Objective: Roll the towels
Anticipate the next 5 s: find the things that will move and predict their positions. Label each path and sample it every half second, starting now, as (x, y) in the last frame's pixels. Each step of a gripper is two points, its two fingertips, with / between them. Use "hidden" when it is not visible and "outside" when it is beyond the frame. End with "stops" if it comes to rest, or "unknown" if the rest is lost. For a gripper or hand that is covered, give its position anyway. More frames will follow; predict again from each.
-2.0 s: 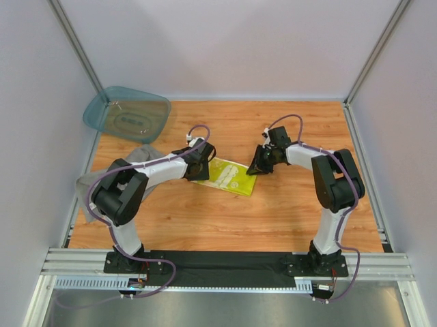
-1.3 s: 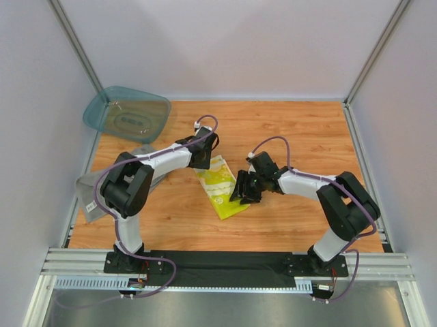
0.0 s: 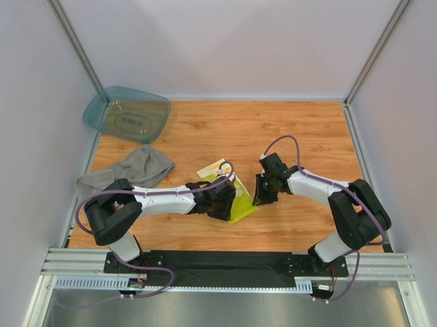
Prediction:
robot's left gripper: (223, 216)/(230, 218) (225, 210)/(231, 212) (234, 220)/(240, 225) (234, 217)/(240, 223) (237, 219)/(240, 222) (237, 221)/(238, 222) (233, 222)/(234, 223) (236, 218)/(237, 218) (236, 218)/(236, 218) (235, 220)/(235, 220) (234, 213)/(234, 213)
robot's right gripper: (254, 203)/(256, 204) (260, 189)/(271, 190) (272, 194)/(282, 196) (273, 196)/(283, 197) (270, 197)/(281, 199) (255, 206)/(268, 211) (250, 206)/(261, 210) (250, 206)/(259, 209) (253, 206)/(255, 207) (258, 196)/(271, 200) (263, 193)/(276, 196)

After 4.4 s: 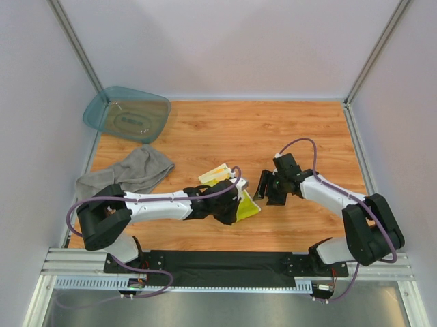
yellow-green patterned towel: (229, 193) (229, 191) (228, 190) (226, 190) (227, 189) (226, 188) (224, 188) (223, 187) stops
robot's left gripper: (235, 220)/(235, 220) (235, 216)/(235, 216) (229, 208)/(229, 208) (224, 209)/(224, 209) (224, 207)/(224, 207) (224, 207)/(224, 207) (221, 206)/(225, 206) (212, 205)/(215, 206) (207, 202)/(209, 203) (222, 204)/(231, 212) (222, 207)/(230, 215)
robot's right gripper: (254, 199)/(266, 203) (263, 192)/(276, 196) (260, 189)/(272, 191) (248, 195)/(250, 195) (237, 199)/(239, 199) (239, 197)/(241, 197) (240, 196)/(241, 196) (238, 195)/(239, 195) stops

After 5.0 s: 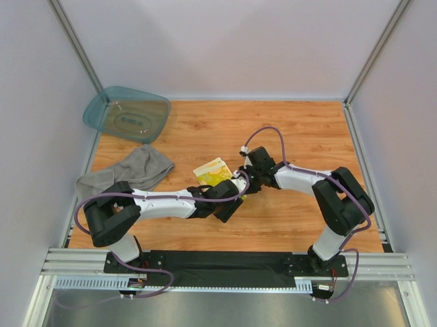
yellow-green patterned towel: (221, 186) (220, 185) (219, 184) (217, 183) (213, 184) (213, 186) (216, 194) (228, 205) (225, 205) (219, 203) (211, 202)
robot's left gripper: (222, 206)/(230, 214) (222, 203)/(230, 212) (219, 203)/(228, 212) (220, 204)/(228, 210) (221, 204)/(228, 209) (223, 206)/(223, 206) (226, 220)/(226, 220) (237, 221)/(237, 221) (233, 222)/(233, 222) (225, 217)/(225, 217) (217, 213)/(217, 213)
robot's right gripper: (237, 194)/(238, 194) (235, 193)/(236, 193) (235, 192)/(236, 192) (235, 189)/(236, 189) (232, 185)/(233, 185) (234, 184)/(235, 184) (255, 177)/(256, 177) (265, 179)/(268, 179) (262, 188)/(266, 189) (250, 200)/(255, 200) (237, 203)/(244, 204)

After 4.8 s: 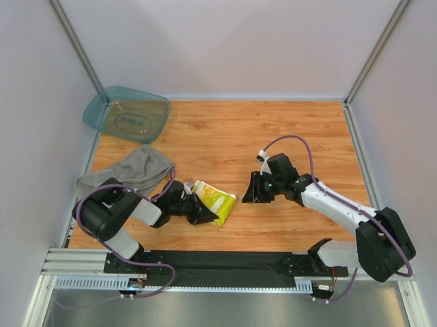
yellow-green patterned towel: (212, 203) (209, 199) (206, 197) (204, 197) (203, 196) (203, 200) (205, 205) stops
robot's left gripper: (218, 218)/(218, 218) (216, 212)/(216, 212) (215, 211)/(215, 211) (214, 210)/(214, 210) (211, 212)/(213, 209) (201, 208)/(205, 206) (204, 207)/(209, 208) (217, 218)/(222, 221) (213, 218)/(221, 223) (214, 216)/(223, 222) (214, 217)/(226, 226)
robot's right gripper: (243, 201)/(248, 201) (231, 206)/(239, 206) (221, 199)/(230, 199) (216, 196)/(223, 196) (217, 195)/(221, 196) (219, 197)/(224, 197) (218, 206)/(225, 205) stops

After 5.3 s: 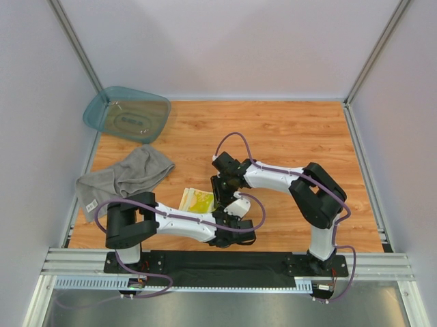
yellow-green patterned towel: (203, 205) (205, 202) (214, 196) (215, 195) (213, 197) (209, 200) stops
robot's left gripper: (213, 218)/(222, 224) (212, 217)/(215, 219) (221, 210)/(223, 212) (220, 211)/(221, 212) (218, 211)/(220, 211) (216, 210)/(217, 210) (213, 213)/(214, 213) (210, 213)/(211, 213) (207, 214)/(210, 212) (194, 207)/(206, 208) (203, 209)/(216, 217)
robot's right gripper: (216, 206)/(223, 205) (220, 205)/(226, 204) (232, 199)/(240, 200) (251, 188)/(264, 191) (258, 192)/(272, 196) (244, 195)/(255, 199) (225, 199)/(235, 202) (215, 201)/(222, 203) stops

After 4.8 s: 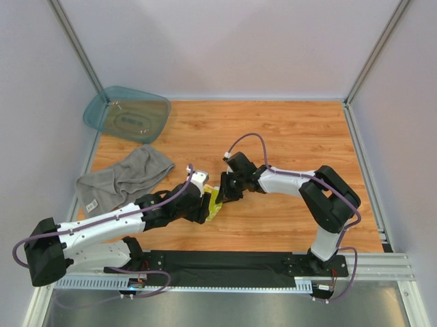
yellow-green patterned towel: (206, 201) (208, 199) (208, 199) (207, 199) (207, 199) (206, 200) (205, 200) (205, 201) (208, 203) (213, 211) (212, 214)
robot's left gripper: (196, 207)/(208, 213) (209, 210)/(220, 218) (212, 210)/(223, 218) (205, 209)/(215, 216) (200, 214)/(211, 221) (209, 208)/(220, 216) (208, 211)/(217, 218) (209, 213)/(211, 214) (213, 216)/(215, 218) (215, 225)/(217, 226) (207, 225)/(208, 225)
robot's right gripper: (218, 201)/(219, 201) (218, 202)/(219, 202) (217, 202)/(219, 202) (216, 202)/(218, 202) (216, 202)/(218, 202) (215, 202)/(217, 202) (215, 202)/(217, 202) (215, 202)/(217, 202) (220, 203)/(227, 203) (246, 189)/(259, 191) (246, 198)/(258, 200)

